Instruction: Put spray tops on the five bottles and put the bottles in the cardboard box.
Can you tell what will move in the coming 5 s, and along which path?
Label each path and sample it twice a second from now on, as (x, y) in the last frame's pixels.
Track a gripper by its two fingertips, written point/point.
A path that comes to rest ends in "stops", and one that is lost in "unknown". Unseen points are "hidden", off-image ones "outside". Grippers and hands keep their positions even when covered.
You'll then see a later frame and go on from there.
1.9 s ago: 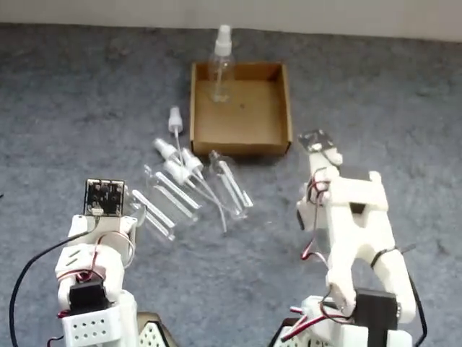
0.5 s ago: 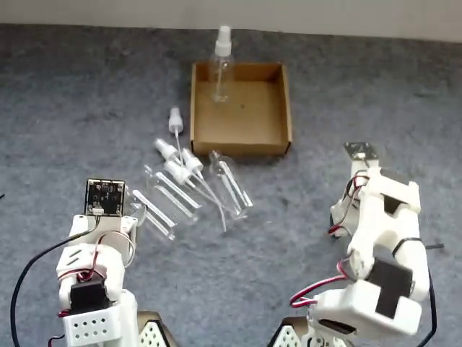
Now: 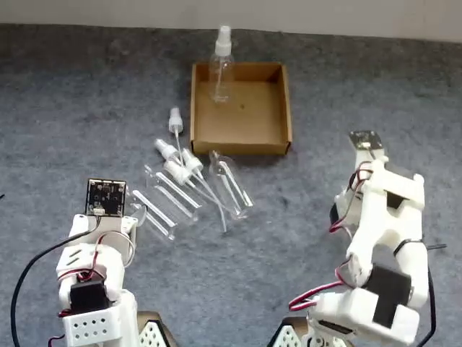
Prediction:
clear plastic bottle: hidden (306, 196) (299, 202) (292, 208) (290, 210) (290, 210) (290, 210) (276, 210) (245, 209) (215, 209) (192, 213)
white spray top with tube: (178, 161) (178, 161) (178, 161) (178, 161) (179, 162) (177, 157) (166, 133) (150, 120) (127, 120) (105, 121) (102, 120)
left gripper: (110, 215)/(123, 215) (102, 202)/(118, 202) (118, 180)/(139, 174) (135, 158)/(159, 147) (148, 153)/(169, 141) (156, 149)/(172, 140) (152, 123)/(169, 116) (138, 108)/(159, 103) (113, 106)/(139, 103) (87, 104)/(120, 102) (80, 105)/(118, 101)
right gripper: (334, 221)/(362, 215) (294, 220)/(322, 203) (288, 226)/(315, 206) (281, 232)/(308, 209) (279, 234)/(306, 210) (279, 234)/(306, 210) (279, 234)/(306, 210) (265, 232)/(292, 208) (234, 228)/(261, 203) (202, 224)/(230, 199) (178, 228)/(208, 199)

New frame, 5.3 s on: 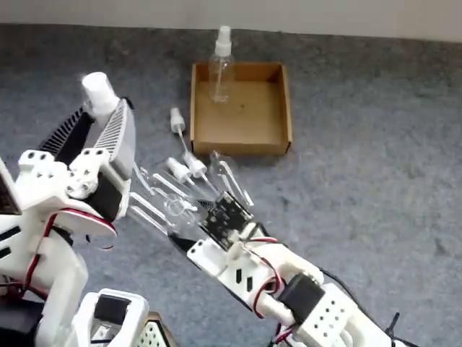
clear plastic bottle: (185, 219) (187, 221) (187, 221) (188, 221) (188, 221) (188, 214) (189, 206) (189, 197) (189, 195) (190, 195) (199, 190)
white spray top with tube: (113, 119) (139, 121) (144, 125) (171, 136) (170, 141) (171, 149) (173, 159) (176, 169) (175, 170) (177, 170) (187, 166)
left gripper: (87, 108)/(127, 100) (117, 109)/(154, 104) (123, 113)/(159, 108) (155, 121)/(188, 122) (155, 125)/(185, 126) (154, 137)/(185, 138) (155, 151)/(189, 153) (156, 165)/(192, 168) (134, 144)/(164, 146) (131, 118)/(158, 117) (125, 126)/(150, 126)
right gripper: (170, 234)/(201, 202) (173, 238)/(204, 205) (173, 239)/(204, 206) (173, 238)/(204, 205) (173, 238)/(204, 205) (172, 230)/(204, 200) (172, 221)/(204, 193) (171, 212)/(204, 186) (170, 209)/(204, 185) (170, 208)/(204, 185) (178, 203)/(211, 180)

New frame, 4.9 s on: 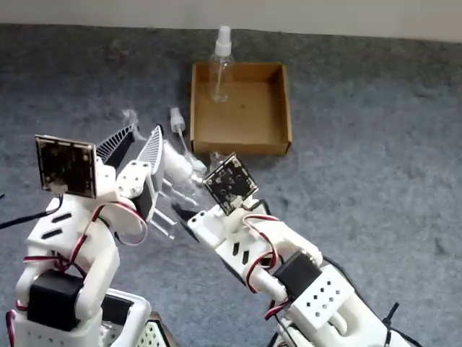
clear plastic bottle: (195, 194) (214, 177) (201, 144) (198, 131) (199, 134) (207, 146) (211, 150) (217, 152) (219, 153) (216, 156) (236, 124)
white spray top with tube: (182, 170) (205, 148) (196, 109) (195, 96) (195, 100) (204, 112) (209, 117) (218, 120) (220, 122) (215, 125) (236, 93)
left gripper: (135, 124)/(160, 126) (84, 135)/(113, 127) (138, 163)/(171, 165) (164, 171)/(203, 188) (166, 168)/(207, 190) (179, 163)/(216, 202) (181, 164)/(219, 202) (183, 163)/(221, 202) (184, 163)/(221, 202) (184, 163)/(222, 202) (173, 169)/(217, 193)
right gripper: (173, 206)/(206, 183) (198, 190)/(230, 167) (182, 154)/(216, 139) (179, 141)/(213, 129) (180, 145)/(214, 132) (188, 158)/(223, 145) (191, 160)/(227, 148) (196, 160)/(232, 150) (197, 160)/(233, 151) (196, 163)/(231, 151) (217, 133)/(251, 121)

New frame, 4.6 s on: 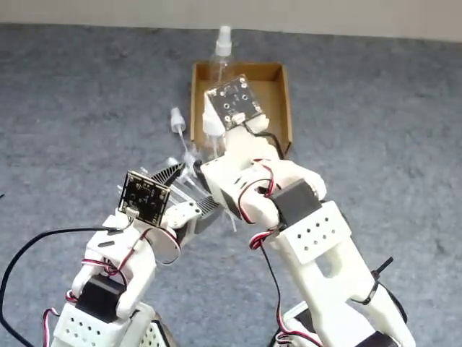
clear plastic bottle: (215, 156) (241, 116) (255, 93) (261, 81) (263, 78) (262, 75) (262, 72) (263, 69) (261, 73) stops
white spray top with tube: (214, 126) (242, 85) (259, 63) (269, 53) (273, 53) (269, 52) (267, 49) (268, 46) (266, 51) stops
left gripper: (184, 163)/(222, 202) (170, 171)/(215, 190) (165, 173)/(213, 186) stops
right gripper: (196, 164)/(230, 150) (222, 125)/(257, 114) (239, 98)/(271, 91) (248, 80)/(278, 78) (252, 73)/(280, 73) (249, 70)/(277, 69) (249, 67)/(276, 67) (249, 63)/(277, 64) (248, 70)/(275, 69) (247, 71)/(274, 69) (248, 72)/(280, 69)

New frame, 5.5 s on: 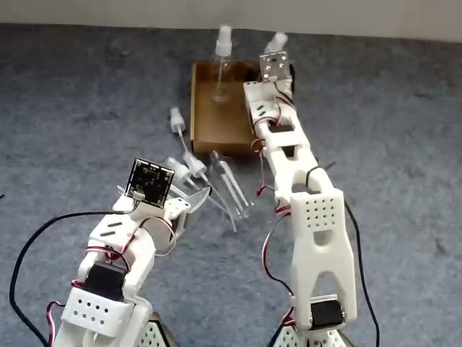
clear plastic bottle: (231, 186) (231, 186) (231, 186) (231, 186) (231, 186) (230, 187) (229, 188) (228, 189) (239, 201) (253, 216) (260, 225)
left gripper: (165, 173)/(211, 188) (166, 174)/(211, 189) (167, 175)/(211, 190) (167, 175)/(210, 190) (167, 175)/(210, 190) (135, 181)/(178, 193) (96, 188)/(138, 197) (57, 195)/(98, 201) (77, 174)/(117, 179) (111, 145)/(151, 151) (140, 115)/(178, 116)
right gripper: (250, 72)/(292, 67) (250, 69)/(292, 64) (252, 65)/(294, 60) (257, 56)/(300, 51) (263, 47)/(306, 42) (249, 82)/(288, 75) (229, 128)/(263, 119) (210, 174)/(239, 162) (219, 198)/(246, 185) (235, 216)/(261, 202) (246, 229)/(271, 214)

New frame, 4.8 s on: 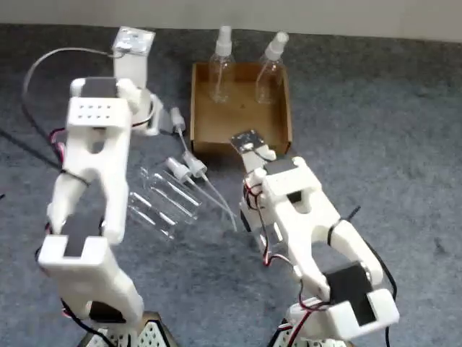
clear plastic bottle: (261, 225) (260, 225) (260, 225) (260, 225) (260, 225) (260, 225) (260, 225) (260, 225) (260, 225) (262, 228) (266, 234)
white spray top with tube: (180, 130) (180, 130) (172, 133) (161, 133) (153, 132) (153, 133) (142, 139) hidden hidden hidden hidden
left gripper: (131, 127)/(172, 134) (147, 111)/(180, 110) (157, 121)/(182, 121) (137, 111)/(159, 110) (128, 109)/(150, 108) (139, 119)/(161, 121) (139, 127)/(157, 132) (106, 149)/(123, 155) (90, 183)/(107, 188) (91, 196)/(107, 201) (88, 194)/(105, 200)
right gripper: (245, 227)/(270, 213) (247, 230)/(271, 215) (247, 230)/(271, 215) (247, 230)/(271, 215) (247, 230)/(271, 215) (247, 230)/(271, 215) (247, 230)/(271, 215) (247, 230)/(271, 215) (247, 230)/(271, 215) (249, 234)/(274, 219) (253, 241)/(277, 226)

